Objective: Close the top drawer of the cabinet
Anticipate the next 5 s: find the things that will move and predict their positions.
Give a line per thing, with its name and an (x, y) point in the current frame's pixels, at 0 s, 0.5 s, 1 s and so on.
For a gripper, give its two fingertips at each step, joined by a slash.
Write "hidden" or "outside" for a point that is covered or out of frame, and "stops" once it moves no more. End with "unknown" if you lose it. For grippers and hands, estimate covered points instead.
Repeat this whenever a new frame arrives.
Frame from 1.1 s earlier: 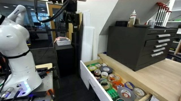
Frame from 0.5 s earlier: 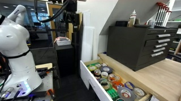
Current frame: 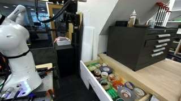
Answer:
gripper: (75, 32)/(68, 29) (80, 40)/(72, 37) (84, 49)/(75, 47) (84, 49)/(74, 47) (84, 51)/(74, 49) (84, 57)/(75, 57) (85, 60)/(76, 61) (86, 62)/(78, 63) (86, 62)/(78, 63) (87, 63)/(79, 64) (88, 64)/(81, 66)

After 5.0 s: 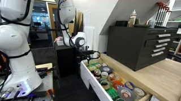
white drawer with tape rolls: (110, 82) (110, 82) (110, 82) (110, 82) (110, 82) (110, 82) (111, 82) (113, 82) (117, 81) (120, 80) (123, 79)
gripper: (88, 64)/(81, 66) (91, 66)/(84, 68) (91, 68)/(84, 70) (92, 70)/(85, 72) (91, 72)/(86, 73) (91, 72)/(88, 73) (91, 72)/(88, 73) (95, 71)/(92, 72) (99, 69)/(97, 70) (103, 68)/(101, 69) (106, 67)/(104, 68)

